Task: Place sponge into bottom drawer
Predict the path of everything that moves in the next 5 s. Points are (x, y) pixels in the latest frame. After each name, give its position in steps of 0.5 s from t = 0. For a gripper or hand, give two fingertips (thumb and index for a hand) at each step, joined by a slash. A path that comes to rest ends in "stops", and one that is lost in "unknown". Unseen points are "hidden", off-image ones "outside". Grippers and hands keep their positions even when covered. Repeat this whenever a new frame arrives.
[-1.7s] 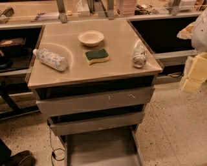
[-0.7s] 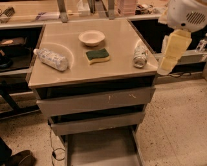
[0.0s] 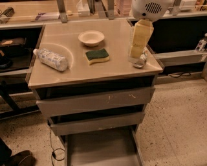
robot gripper with yellow fingers: (133, 61)/(133, 50) (130, 60)/(129, 49) (121, 59)/(121, 47) (117, 58)/(118, 46) (111, 59)/(111, 46) (104, 60)/(105, 47) (102, 62)/(102, 48) (100, 61)/(101, 48) (100, 62)/(100, 48) (99, 62)/(99, 49) (100, 64)/(101, 50)

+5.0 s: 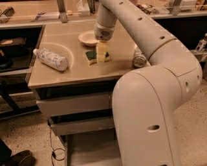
green and yellow sponge: (97, 56) (97, 56) (97, 56) (97, 56) (97, 56) (95, 58) (94, 58) (94, 59) (96, 59) (98, 63) (101, 74)
robot gripper with yellow fingers: (100, 64)/(101, 50) (102, 64)/(102, 50) (103, 66)/(103, 51) (104, 67)/(104, 52) (104, 67)/(104, 53) (103, 65)/(103, 55) (102, 64)/(103, 57) (102, 64)/(103, 57) (104, 65)/(104, 58) (106, 70)/(107, 63) (110, 81)/(111, 73)

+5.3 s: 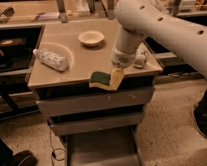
green and yellow sponge: (103, 81) (103, 86) (105, 95) (108, 113) (109, 122) (106, 132) (103, 146) (100, 152) (100, 155) (99, 157) (100, 157)
robot gripper with yellow fingers: (113, 89)/(114, 80) (113, 94)/(114, 85) (116, 104)/(117, 95) (118, 122)/(119, 113) (119, 131)/(120, 123) (115, 141)/(117, 133) (111, 154)/(112, 147) (108, 160)/(109, 153) (108, 162)/(109, 155) (106, 164)/(107, 158) (105, 164)/(107, 158)

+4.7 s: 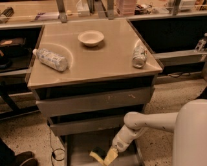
green and yellow sponge: (100, 157) (100, 157) (98, 159) (96, 160) (95, 160) (95, 159) (96, 157) (98, 156) stops
robot gripper with yellow fingers: (105, 164)/(107, 158) (105, 165)/(107, 158) (102, 165)/(104, 161) (100, 165)/(102, 162) (97, 165)/(100, 162) (96, 165)/(99, 161) (97, 164)/(99, 159) (98, 163)/(100, 157) stops
human hand: outside outside outside outside outside (2, 117)/(4, 119) (6, 114)/(10, 118) (9, 116)/(14, 120) outside outside outside

